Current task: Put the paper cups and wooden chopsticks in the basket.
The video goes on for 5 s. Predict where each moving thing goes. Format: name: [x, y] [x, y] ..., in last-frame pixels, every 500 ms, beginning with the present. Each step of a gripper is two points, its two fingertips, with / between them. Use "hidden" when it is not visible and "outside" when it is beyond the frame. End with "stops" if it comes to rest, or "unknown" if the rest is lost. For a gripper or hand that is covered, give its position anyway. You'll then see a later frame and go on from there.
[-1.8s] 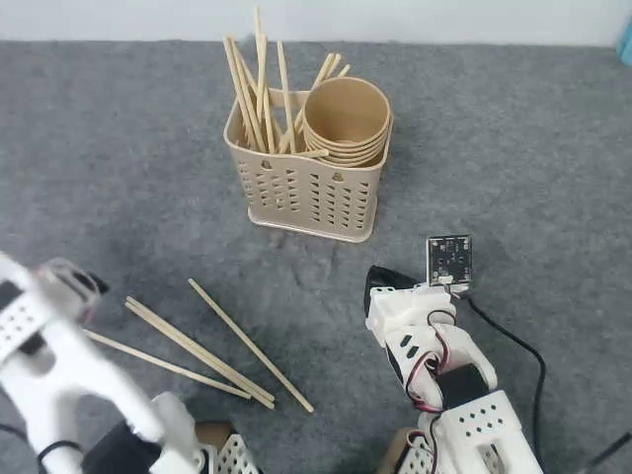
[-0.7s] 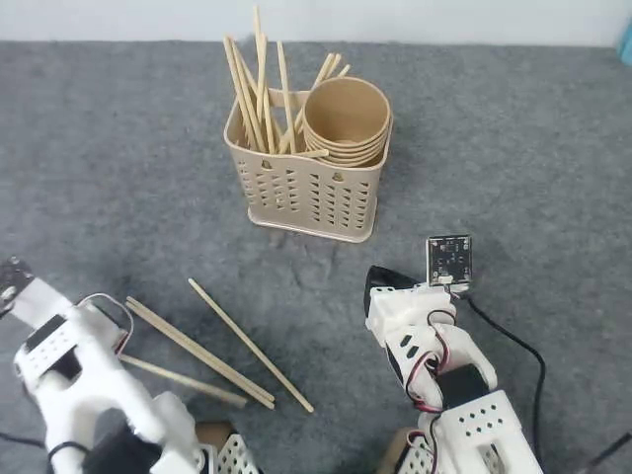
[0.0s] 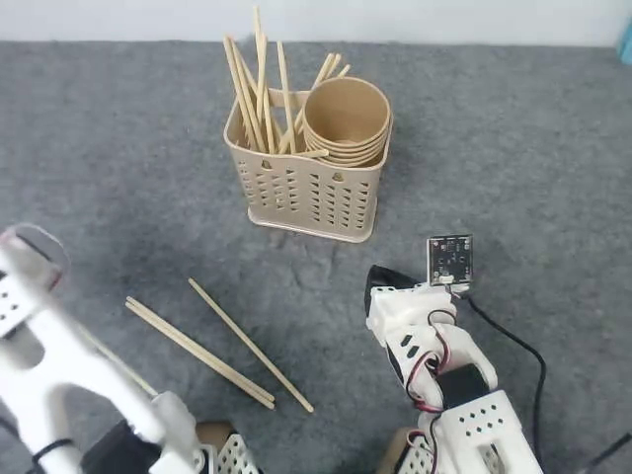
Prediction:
wooden chopstick: [91, 338] [36, 239] [106, 69] [206, 47] [226, 54] [224, 39] [229, 64] [277, 113] [289, 124] stops
left gripper: [30, 286]/[35, 281] [0, 188]/[0, 184] [35, 31]/[43, 31] [165, 0]/[173, 0] [191, 0]/[198, 0] [182, 2]/[190, 2] [194, 14]/[201, 14] [190, 52]/[255, 55] [101, 91]/[168, 77] [99, 272]/[151, 244] [87, 286]/[127, 254]
right gripper: [371, 268]/[377, 265] [371, 268]/[377, 265] [376, 266]/[382, 263] [377, 266]/[383, 263] [377, 266]/[383, 263] [377, 266]/[383, 263] [377, 266]/[383, 263] [377, 266]/[383, 263] [377, 266]/[383, 263] [377, 266]/[383, 263] [379, 298]/[386, 293]

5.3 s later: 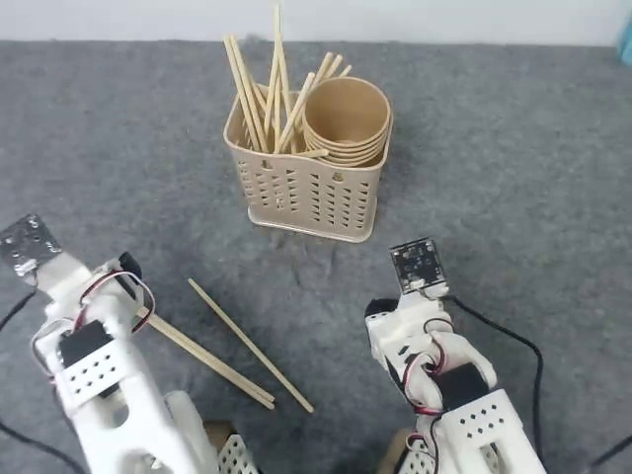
wooden chopstick: [251, 345] [251, 345] [251, 345] [250, 345] [249, 345] [249, 345] [252, 344] [255, 343] [260, 289] [267, 199] [278, 96]
left gripper: [87, 286]/[127, 254] [91, 296]/[128, 259] [89, 301]/[128, 269] [65, 312]/[101, 279] [41, 322]/[73, 290] [21, 332]/[50, 299] [16, 335]/[45, 304] [12, 339]/[40, 309] [19, 332]/[47, 301] [34, 317]/[63, 285] [41, 305]/[70, 270]
right gripper: [367, 307]/[374, 301] [357, 313]/[364, 305] [345, 317]/[352, 308] [295, 318]/[310, 305] [245, 320]/[268, 302] [206, 320]/[234, 300] [211, 316]/[230, 302] [215, 312]/[226, 304] [232, 253]/[240, 249] [257, 158]/[267, 154] [283, 48]/[294, 47]

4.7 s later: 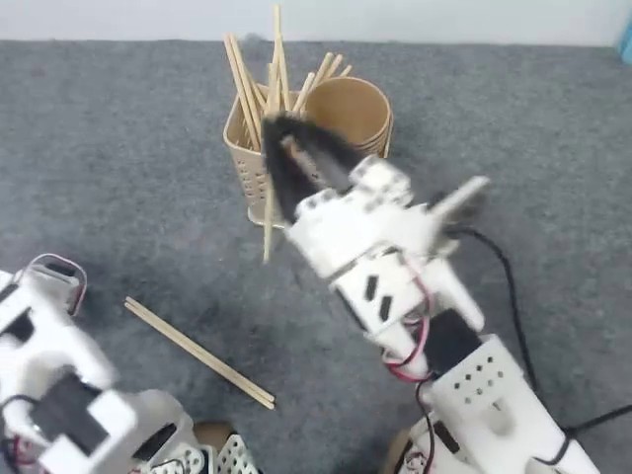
wooden chopstick: [270, 163] [283, 51] [278, 91] hidden [295, 154] stops
wooden chopstick: [200, 349] [200, 349] [200, 349] [200, 349] [200, 349] [200, 349] [199, 341] [190, 304] [181, 266] [224, 146] [279, 6]
wooden chopstick: [199, 355] [199, 355] [199, 355] [199, 355] [199, 355] [199, 355] [197, 348] [185, 311] [172, 273] [215, 153] [272, 12]
left gripper: [39, 311]/[69, 278] [41, 301]/[71, 265] [41, 301]/[71, 265] [54, 291]/[87, 254] [79, 301]/[115, 266] [115, 311]/[153, 281] [131, 311]/[164, 287] [136, 262]/[157, 247] [140, 212]/[150, 207] [175, 112]/[183, 110] [217, 0]/[225, 0]
right gripper: [267, 120]/[278, 117] [294, 0]/[304, 0] [278, 6]/[291, 4] [290, 65]/[312, 63] [355, 233]/[385, 223] [401, 293]/[431, 285] [405, 318]/[434, 312] stops

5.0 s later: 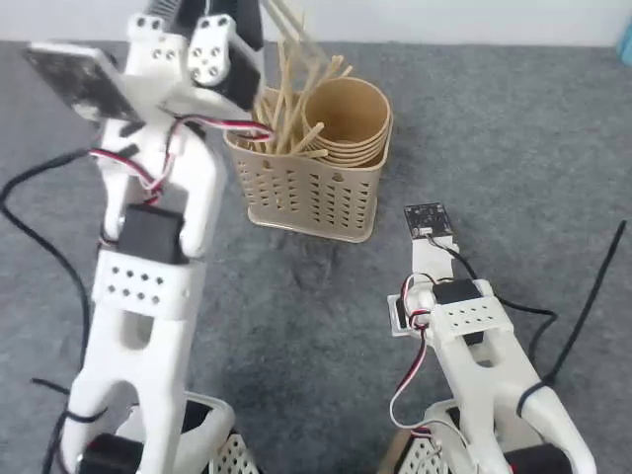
wooden chopstick: [279, 6] hidden hidden [220, 119] stops
wooden chopstick: [272, 12] hidden hidden [180, 215] [180, 215] [180, 215] [181, 214] [156, 190] [112, 158] [85, 151] [112, 86]
left gripper: [217, 0]/[225, 0] [209, 7]/[217, 7] [201, 13]/[208, 13] [118, 37]/[126, 36] [118, 99]/[162, 88] [151, 149]/[193, 139] [173, 152]/[180, 151] [131, 111]/[138, 109] [75, 61]/[82, 59] [34, 30]/[44, 28] [59, 0]/[69, 0]

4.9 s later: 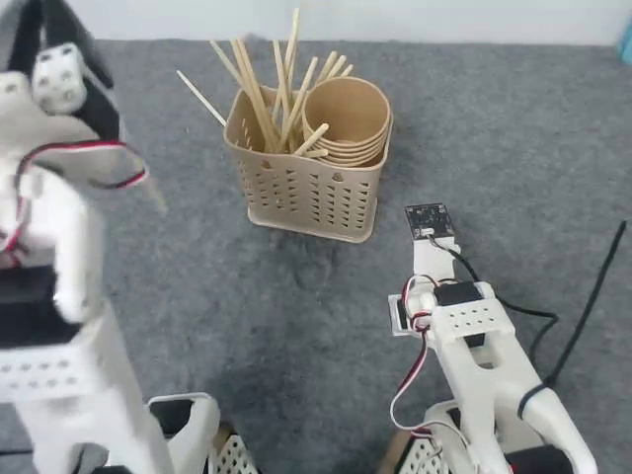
wooden chopstick: [220, 119] hidden hidden hidden [220, 119] [220, 119] hidden hidden hidden [199, 151] [199, 151]
wooden chopstick: [91, 94] [195, 55] [244, 64] [262, 103] [280, 117] stops
left gripper: [36, 0]/[45, 0] [155, 0]/[164, 0] [207, 2]/[222, 1] [200, 4]/[240, 3] [128, 17]/[179, 9] [134, 72]/[169, 54] [168, 109]/[197, 89] [185, 117]/[206, 104] [202, 125]/[214, 118] [169, 126]/[179, 120] [139, 126]/[170, 106]

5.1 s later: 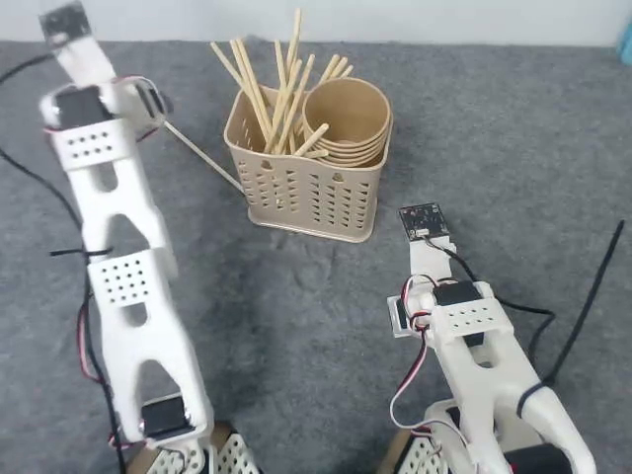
wooden chopstick: [199, 151] [175, 159] [145, 164] [88, 151] [32, 136] [28, 159] [87, 114] [224, 95] [243, 81] [242, 96] [234, 125]
left gripper: [133, 126]/[170, 103] [134, 136]/[154, 123] [124, 140]/[131, 136] [65, 123]/[72, 119] [8, 106]/[13, 102] [11, 113]/[13, 109] [67, 83]/[78, 80] [187, 26]/[196, 26] [221, 27]/[230, 27] [221, 54]/[245, 54] [205, 78]/[279, 80]

